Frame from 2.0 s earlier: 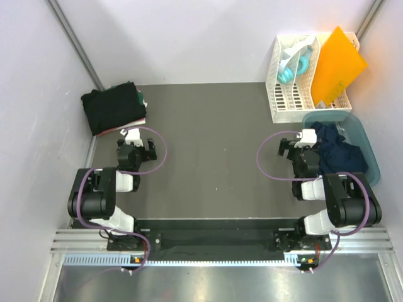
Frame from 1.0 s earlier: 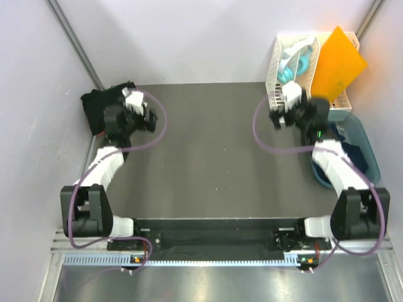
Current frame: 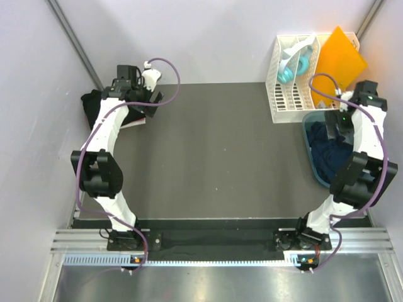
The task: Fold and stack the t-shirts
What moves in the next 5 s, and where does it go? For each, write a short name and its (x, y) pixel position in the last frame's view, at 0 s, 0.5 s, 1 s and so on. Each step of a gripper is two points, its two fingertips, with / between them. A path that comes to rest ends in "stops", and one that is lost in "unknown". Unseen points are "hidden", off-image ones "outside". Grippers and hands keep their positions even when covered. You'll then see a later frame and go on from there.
navy blue t-shirt: (337, 152) (337, 152) (334, 151) (322, 116) (288, 79) (237, 93) (213, 137) (212, 137) stops
robot's left gripper: (138, 100)/(156, 111) (146, 103)/(163, 116) (149, 105)/(166, 118) (153, 107)/(169, 121) (161, 104)/(176, 118) (175, 102)/(189, 115) (163, 104)/(180, 118) (156, 121)/(170, 136) (127, 123)/(145, 132) (128, 120)/(146, 130) (128, 117)/(146, 127)
robot's right gripper: (333, 141)/(359, 137) (328, 162)/(350, 162) (338, 153)/(338, 153) (345, 83)/(346, 83) (305, 47)/(306, 47) (246, 59)/(247, 58) (265, 74)/(286, 57) (245, 156)/(250, 137) (240, 168)/(243, 150) (245, 171)/(244, 155) (242, 158)/(242, 158)

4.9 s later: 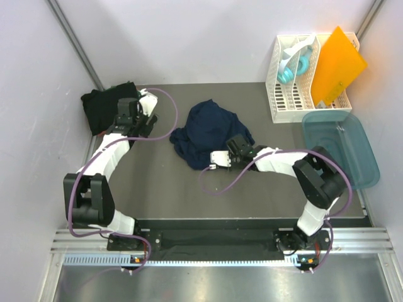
navy blue t-shirt: (211, 137) (206, 130) (201, 123) (206, 122) (215, 123) (235, 124) (238, 121) (238, 121) (236, 121) (231, 120) (223, 120)
robot's left gripper: (128, 117)/(146, 127) (130, 122)/(147, 131) (130, 121)/(138, 125) (131, 121)/(132, 122) (132, 121)/(133, 121) (129, 120)/(139, 123) (128, 121)/(140, 125) (127, 116)/(140, 120) stops
robot's right gripper: (242, 159)/(242, 158) (225, 114)/(225, 114) (206, 65)/(206, 65) (196, 12)/(197, 11) (244, 14)/(244, 13) (275, 77)/(274, 58) (247, 123)/(250, 101) (235, 151)/(239, 135) (232, 146)/(234, 138) (231, 133)/(232, 133) (223, 78)/(223, 77)

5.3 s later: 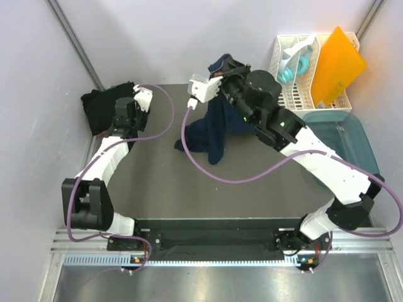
navy blue t-shirt: (218, 120) (225, 108) (244, 124) (244, 129) (244, 126) (244, 126) (244, 126) (244, 126) (243, 124) (237, 122) (207, 125)
robot's left gripper: (133, 116)/(142, 119) (132, 111)/(141, 114) (133, 117)/(141, 120) (137, 116)/(153, 124) (199, 139)/(205, 154) (221, 153)/(225, 161) (229, 171)/(231, 181) (226, 165)/(230, 176) (228, 167)/(229, 169) (210, 145)/(211, 145) (148, 112)/(148, 112)
robot's right gripper: (225, 57)/(225, 56) (256, 15)/(257, 14) (249, 27)/(249, 26) (242, 50)/(248, 33) (302, 75)/(319, 57) (303, 96)/(321, 79) (306, 90)/(325, 73) (306, 87)/(326, 71) (306, 87)/(326, 71) (303, 88)/(323, 72) (296, 95)/(316, 77)

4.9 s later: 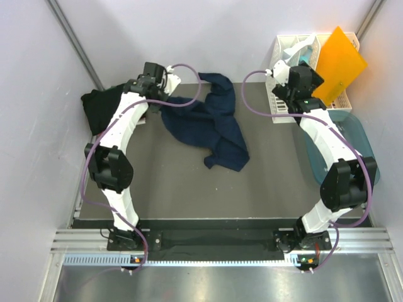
navy blue t-shirt: (208, 125) (193, 129) (191, 130) (191, 130) (191, 130) (192, 130) (197, 135) stops
robot's left gripper: (154, 109)/(154, 109) (125, 122)/(125, 122) (133, 125)/(133, 125) (136, 127)/(136, 127) (137, 127)/(137, 127) (137, 126)/(137, 127) (136, 125)/(137, 125) (137, 126)/(137, 126) (137, 127)/(137, 127) stops
robot's right gripper: (297, 94)/(316, 77) (276, 104)/(292, 86) (244, 162)/(248, 143) (232, 174)/(231, 153) (228, 169)/(228, 164) (232, 162)/(232, 161) (246, 165)/(244, 162) (244, 138)/(245, 123) (255, 173)/(253, 157) (251, 190)/(248, 175) (239, 178)/(239, 175)

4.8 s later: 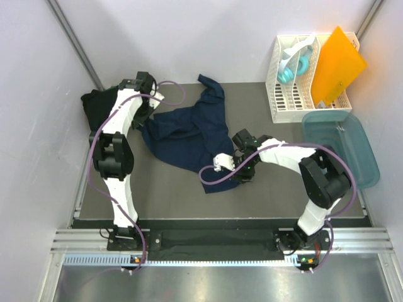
navy blue t-shirt: (198, 137) (196, 136) (206, 117) (209, 112) (216, 117) (219, 119) stops
robot's left gripper: (135, 128)/(135, 128) (135, 127)/(135, 127) (136, 128)/(136, 128) (137, 118)/(137, 118) (136, 126)/(144, 135) (177, 148)/(178, 156) (184, 147)/(184, 153) (184, 149)/(184, 152) (190, 123)/(190, 123) (173, 117)/(173, 117) (166, 101)/(169, 113)
robot's right gripper: (242, 182)/(241, 173) (242, 173)/(242, 173) (275, 104)/(275, 104) (291, 82)/(291, 82) (292, 78)/(292, 78) (287, 82)/(287, 81) stops

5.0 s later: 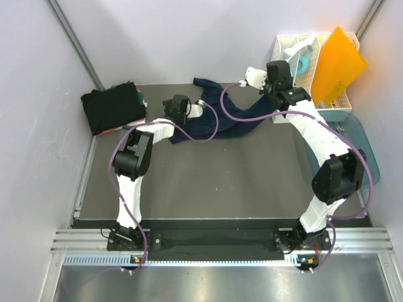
navy blue t-shirt: (220, 116) (220, 116) (220, 116) (220, 116) (221, 116) (223, 116) (215, 124) (212, 127) stops
robot's left gripper: (166, 101)/(169, 113) (166, 110)/(168, 129) (177, 125)/(172, 140) (177, 129)/(172, 142) (174, 134)/(174, 135) (176, 110)/(176, 110) (168, 118)/(168, 121) (164, 118)/(163, 131) (170, 144)/(169, 155) (173, 143)/(173, 148) (177, 125)/(177, 125)

